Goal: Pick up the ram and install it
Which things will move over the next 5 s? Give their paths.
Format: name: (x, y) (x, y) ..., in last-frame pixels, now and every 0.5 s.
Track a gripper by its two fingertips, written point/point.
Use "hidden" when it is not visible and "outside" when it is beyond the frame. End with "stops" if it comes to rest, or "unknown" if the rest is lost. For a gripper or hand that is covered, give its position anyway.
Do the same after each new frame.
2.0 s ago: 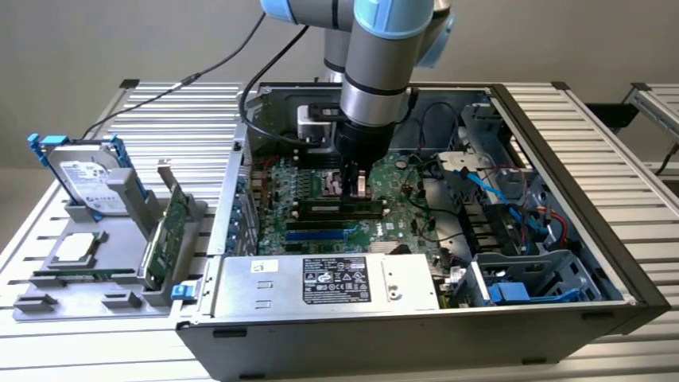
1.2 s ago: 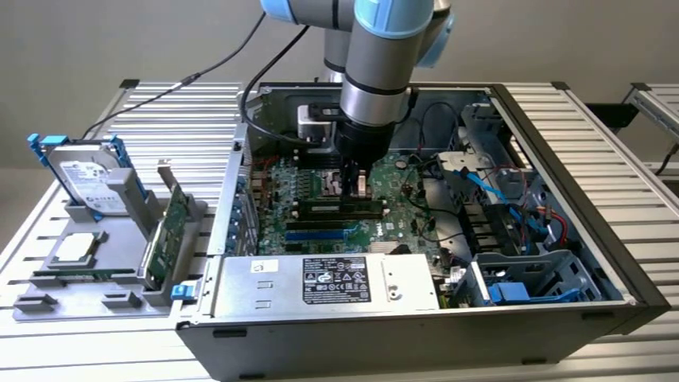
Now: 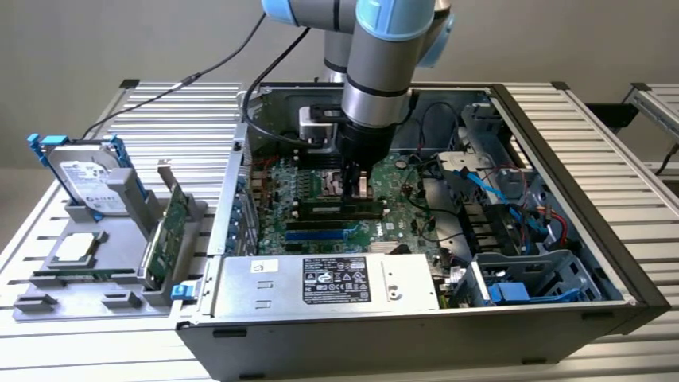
gripper: (346, 208)/(347, 210) (346, 209)/(347, 211) (344, 208)/(345, 213) (342, 204)/(344, 216) (342, 197)/(344, 211) (342, 189)/(345, 202) (343, 192)/(344, 198) stops

